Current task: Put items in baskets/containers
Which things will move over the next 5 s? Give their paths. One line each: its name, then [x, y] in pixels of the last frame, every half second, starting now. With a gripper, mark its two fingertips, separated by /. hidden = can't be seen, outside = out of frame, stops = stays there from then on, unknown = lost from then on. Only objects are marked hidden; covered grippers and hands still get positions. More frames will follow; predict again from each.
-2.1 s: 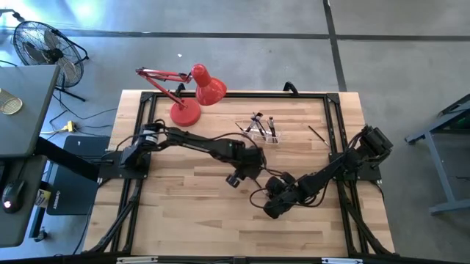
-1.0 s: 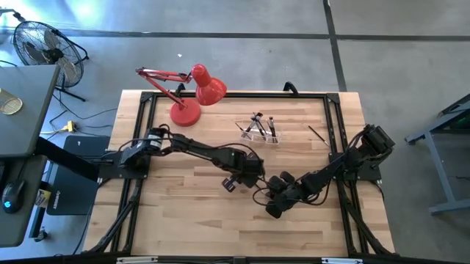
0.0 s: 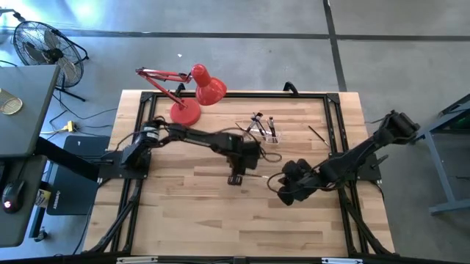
thin black makeup brush: [254, 175] [253, 164] [258, 149] [258, 149] [257, 149] [256, 149] [254, 153] [252, 154] [253, 153] [259, 142] [264, 129]
robot's left gripper: [243, 175]/[243, 175] [245, 169]/[245, 169] [253, 158]/[253, 158] [254, 157]/[254, 157] [254, 157]/[254, 157] [254, 158]/[254, 160] [257, 156]/[258, 160] [259, 153]/[259, 155] [255, 157]/[255, 158] [257, 142]/[257, 143] [271, 121]/[271, 121]
robot's right gripper: [279, 181]/[279, 181] [278, 174]/[279, 174] [260, 163]/[263, 159] [261, 149]/[264, 146] [259, 142]/[261, 139] [257, 140]/[257, 140] [253, 144]/[254, 143] [253, 146]/[253, 145] [259, 148]/[260, 146] [284, 156]/[285, 154] [281, 171]/[281, 171]

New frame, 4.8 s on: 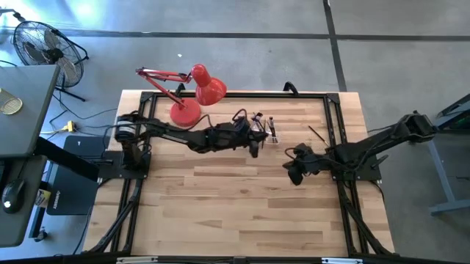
thin black makeup brush: [264, 135] [265, 120] [266, 125] hidden hidden [268, 131] stops
robot's left gripper: [268, 133]/[268, 133] [269, 117]/[269, 117] [267, 120]/[269, 122] [274, 113]/[277, 116] [270, 146]/[270, 146] [244, 160]/[244, 160] [227, 159]/[227, 159] stops
robot's right gripper: [283, 165]/[283, 165] [284, 177]/[284, 177] [287, 173]/[287, 173] [287, 173]/[287, 173] [285, 161]/[285, 161] [287, 143]/[287, 143] [313, 129]/[313, 129] [323, 136]/[325, 135] [321, 140]/[326, 137] [319, 143]/[322, 143] [313, 151]/[313, 151]

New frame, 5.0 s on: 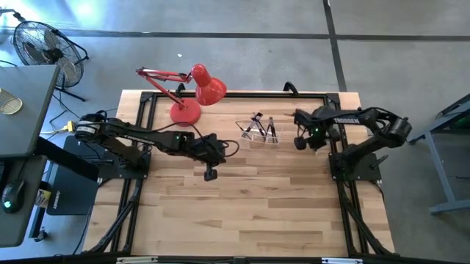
black brush with metal tip: [314, 142] [296, 156] [278, 170] [264, 181] [265, 181] [266, 182] [267, 182] [267, 182] [267, 183] stops
robot's left gripper: [226, 161]/[226, 161] [224, 161]/[224, 161] [232, 158]/[232, 159] [238, 170]/[238, 170] [249, 181]/[249, 181] [256, 180]/[256, 180] [259, 173]/[259, 173] stops
robot's right gripper: [313, 151]/[313, 151] [294, 178]/[294, 178] [274, 183]/[275, 183] [269, 183]/[269, 183] [274, 183]/[274, 183] [285, 186]/[285, 186] [281, 189]/[281, 189] [278, 186]/[278, 186] [277, 185]/[277, 185] [278, 190]/[278, 190] [279, 190]/[279, 190]

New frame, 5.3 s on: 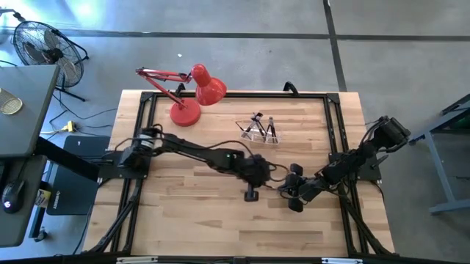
black brush with metal tip: [269, 187] [269, 187] [269, 187] [269, 187] [269, 187] [269, 187] [264, 186] [256, 183] [246, 168] [240, 152] [234, 136]
robot's left gripper: [266, 184]/[266, 184] [266, 181]/[265, 185] [267, 172]/[267, 178] [266, 174]/[265, 180] [266, 181]/[265, 187] [257, 180]/[256, 186] [255, 184]/[255, 184] [245, 169]/[245, 170] [242, 163]/[242, 163] [233, 150]/[233, 150] [235, 143]/[235, 143]
robot's right gripper: [279, 190]/[279, 190] [279, 190]/[279, 190] [280, 191]/[280, 191] [280, 191]/[280, 191] [279, 190]/[279, 190] [278, 189]/[278, 189] [278, 190]/[278, 190] [290, 186]/[290, 186] [292, 185]/[292, 185] [280, 164]/[280, 164] [258, 145]/[259, 144]

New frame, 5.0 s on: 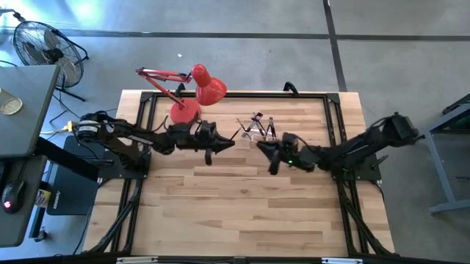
black brush with metal tip: [234, 136] [234, 135] [234, 135] [235, 137] [236, 138] [249, 131] [264, 122] [273, 120] [274, 125] [273, 128] [273, 130]
robot's left gripper: [235, 143]/[235, 143] [234, 144]/[234, 144] [236, 141]/[236, 142] [237, 144]/[237, 144] [237, 144]/[237, 145] [237, 146]/[236, 147] [241, 135]/[241, 142] [240, 128]/[241, 135] [240, 129]/[241, 135] [238, 127]/[240, 134] [222, 138]/[222, 138]
robot's right gripper: [258, 145]/[259, 144] [242, 137]/[246, 133] [238, 137]/[242, 132] [238, 134]/[241, 129] [239, 132]/[240, 131] [238, 132]/[238, 131] [253, 123]/[254, 122] [273, 119]/[273, 119] [271, 124]/[274, 122] [273, 120]/[277, 117] [269, 128]/[269, 127]

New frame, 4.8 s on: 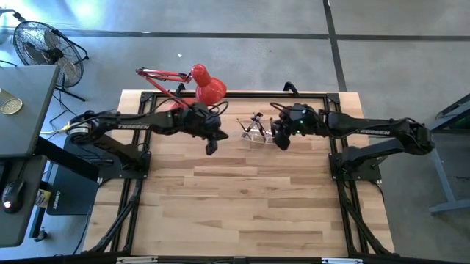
robot's left gripper: [230, 136]/[230, 136] [209, 146]/[209, 146] [194, 149]/[194, 149] [183, 152]/[183, 152] [186, 152]/[186, 152] stops
robot's right gripper: [271, 126]/[273, 123] [266, 130]/[267, 129] [266, 129]/[266, 129] [266, 129]/[266, 129] [266, 129]/[266, 129] [265, 134]/[265, 134] [274, 151]/[274, 151] [290, 160]/[290, 160] [299, 151]/[299, 151] [299, 139]/[299, 139] [299, 139]/[299, 139]

